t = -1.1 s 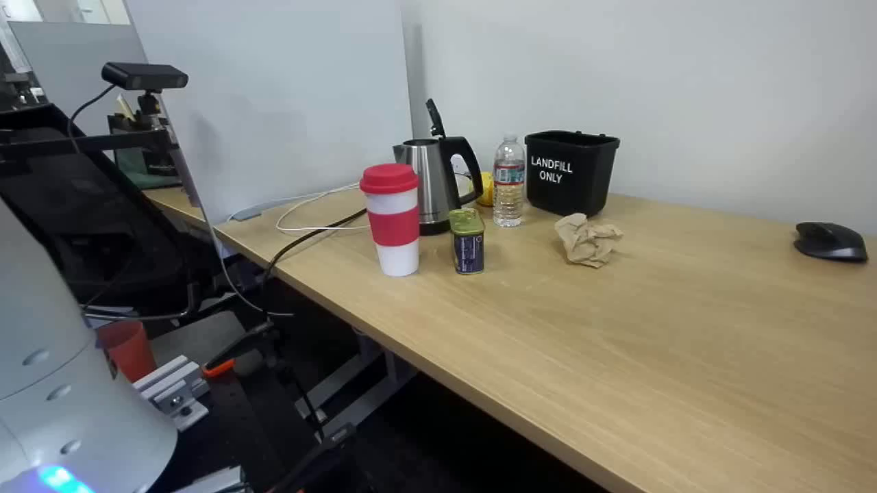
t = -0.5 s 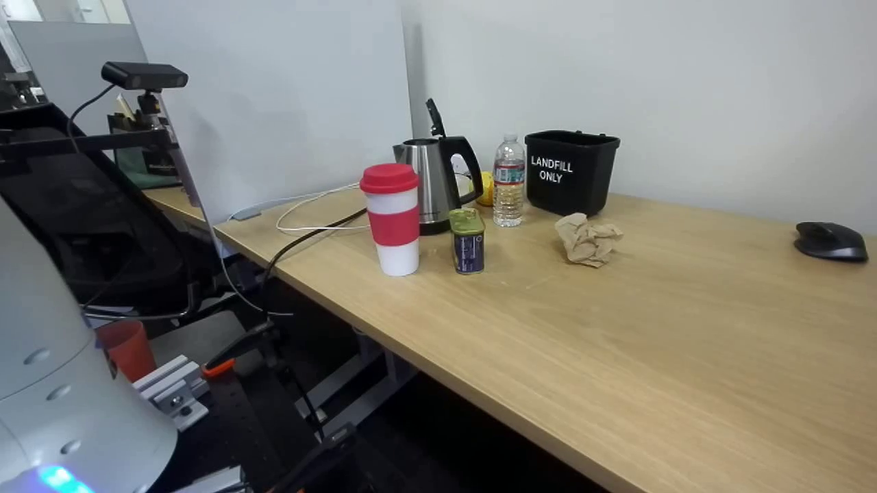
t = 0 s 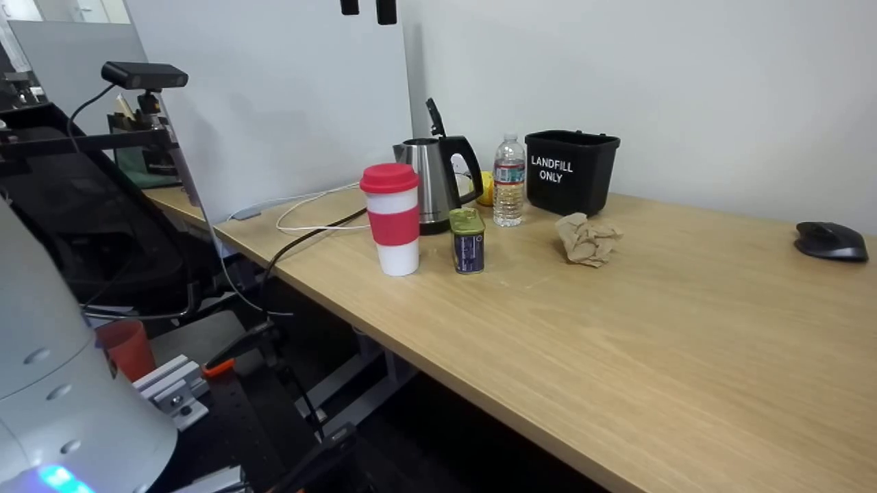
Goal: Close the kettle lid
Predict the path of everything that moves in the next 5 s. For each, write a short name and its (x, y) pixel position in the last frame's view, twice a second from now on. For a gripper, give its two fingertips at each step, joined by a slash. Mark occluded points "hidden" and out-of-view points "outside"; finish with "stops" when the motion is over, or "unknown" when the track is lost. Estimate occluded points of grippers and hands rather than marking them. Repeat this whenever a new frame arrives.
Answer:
gripper: (388, 23)/(353, 17) (393, 31)/(367, 26) (395, 30)/(369, 25) (440, 25)/(414, 27) (449, 38)/(425, 37) (434, 51)/(422, 50) (423, 62)/(423, 62) (429, 79)/(429, 79) (441, 90)/(441, 90) (444, 100)/(444, 100) (438, 109)/(438, 109)

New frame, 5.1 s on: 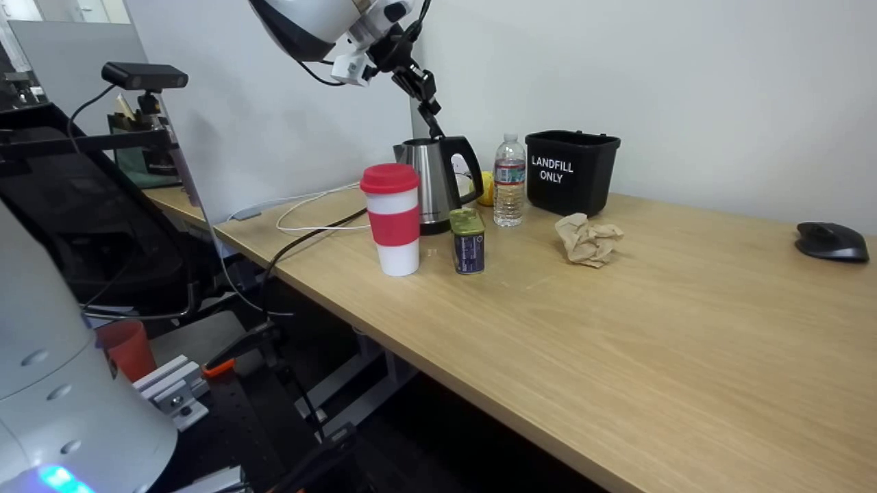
black kettle lid: (430, 119) (425, 129) (422, 136) stops
gripper: (437, 111)/(437, 111) (430, 119)/(429, 119) (415, 131)/(415, 131) (407, 135)/(407, 135) (411, 131)/(411, 131) (405, 93)/(405, 93) (388, 106)/(387, 106) (384, 76)/(383, 76) (393, 48)/(393, 48) (397, 50)/(388, 50) (399, 51)/(386, 51)

